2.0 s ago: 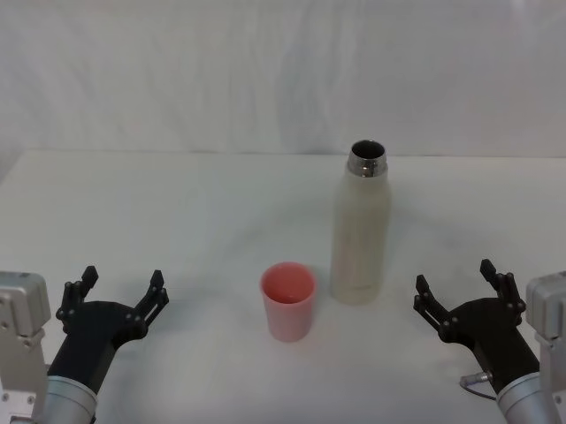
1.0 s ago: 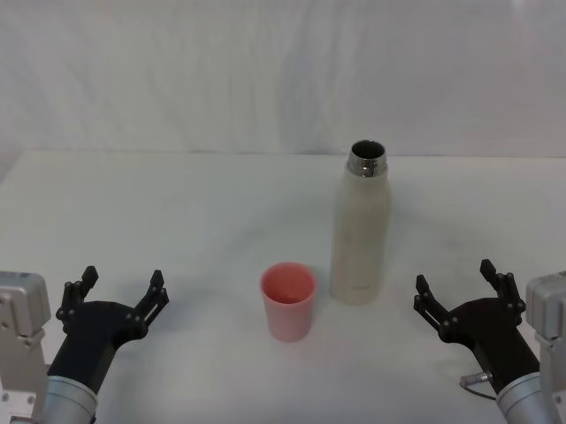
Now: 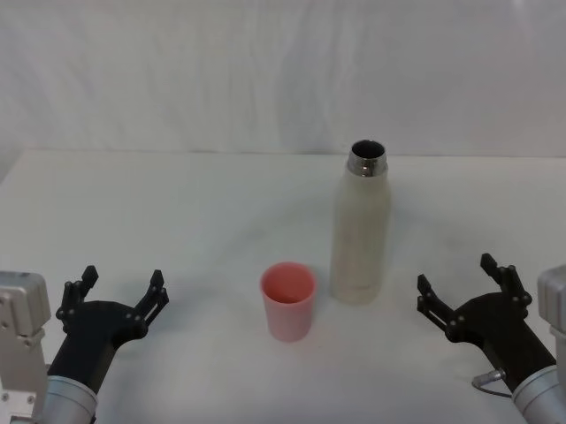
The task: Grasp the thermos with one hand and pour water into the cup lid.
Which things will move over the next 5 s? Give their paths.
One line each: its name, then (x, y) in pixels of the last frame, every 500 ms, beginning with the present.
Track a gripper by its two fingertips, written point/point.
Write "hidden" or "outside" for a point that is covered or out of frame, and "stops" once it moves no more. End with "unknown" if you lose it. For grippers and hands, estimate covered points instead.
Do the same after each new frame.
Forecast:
robot's right gripper: (424, 279)/(484, 262) (400, 279)/(455, 257) (374, 270)/(426, 248) (357, 260)/(409, 238) (354, 251)/(405, 231) (348, 244)/(399, 224) (343, 235)/(393, 217) (338, 228)/(388, 210) (338, 226)/(388, 209) stops

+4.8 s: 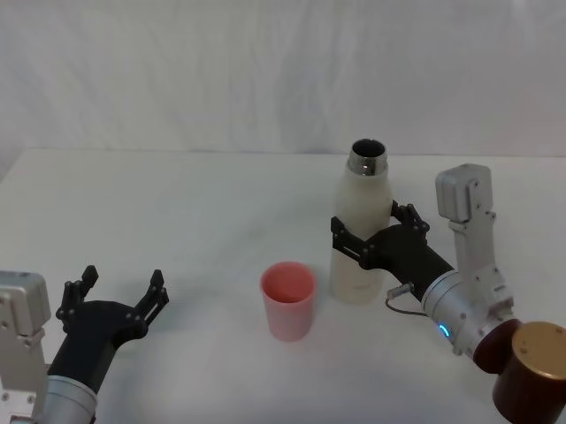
cream thermos bottle: (363, 225) (364, 224) (365, 223) (369, 221) (382, 214) (395, 207) (402, 207) (399, 218) (397, 228) (395, 235) (393, 235)
robot's right gripper: (336, 223)/(387, 206) (337, 225)/(387, 208) (337, 225)/(387, 209) (338, 224)/(385, 209) (342, 223)/(390, 208) (363, 214)/(414, 191) (376, 220)/(425, 183) (371, 234)/(412, 188) (371, 250)/(401, 200) (373, 260)/(395, 209) (372, 262)/(387, 211)

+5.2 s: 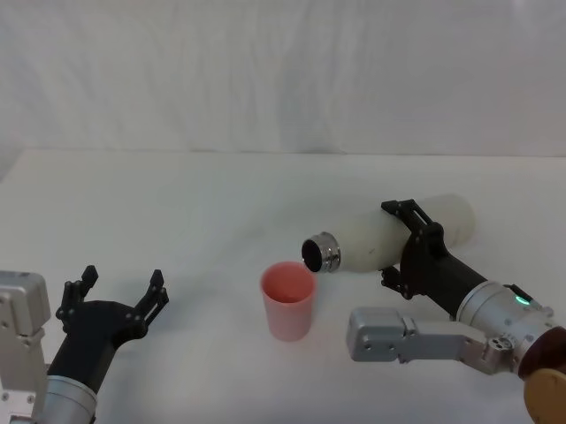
cream thermos bottle: (392, 235) (390, 231) (386, 229) (384, 227) (383, 226) (386, 224) (386, 223) (383, 223) (384, 223) (383, 223) (386, 219)
robot's right gripper: (373, 262)/(386, 210) (373, 258)/(381, 207) (371, 256)/(377, 205) (369, 255)/(372, 205) (368, 255)/(371, 205) (372, 253)/(374, 203) (372, 252)/(374, 203) (370, 253)/(372, 204) (371, 253)/(371, 204) (371, 253)/(371, 203) (369, 250)/(375, 199)

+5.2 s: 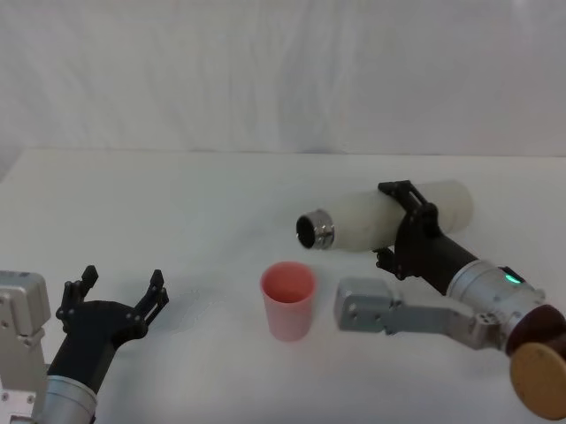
cream thermos bottle: (388, 216) (399, 207) (409, 198) (399, 196) (382, 201) (372, 207) (366, 215) (367, 218) (368, 220) stops
robot's right gripper: (370, 243)/(383, 191) (379, 225)/(417, 176) (385, 210)/(433, 174) (368, 207)/(417, 182) (353, 206)/(402, 186) (344, 213)/(392, 197) (339, 218)/(386, 203) (340, 222)/(387, 206) (340, 225)/(387, 208) stops

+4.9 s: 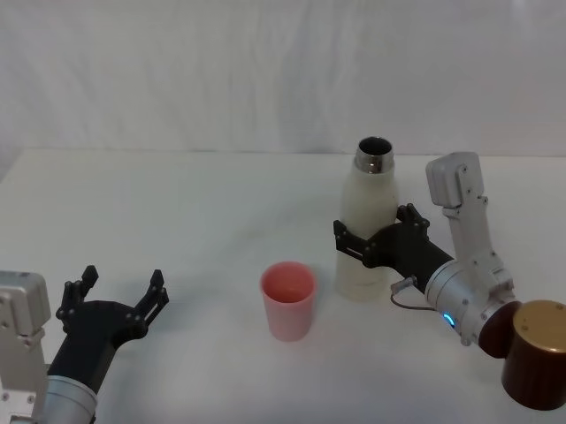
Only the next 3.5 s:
robot's right gripper: (338, 227)/(387, 208) (338, 227)/(387, 208) (342, 226)/(391, 208) (348, 231)/(396, 212) (350, 235)/(399, 215) (368, 244)/(418, 223) (385, 263)/(436, 240) (354, 293)/(403, 269)

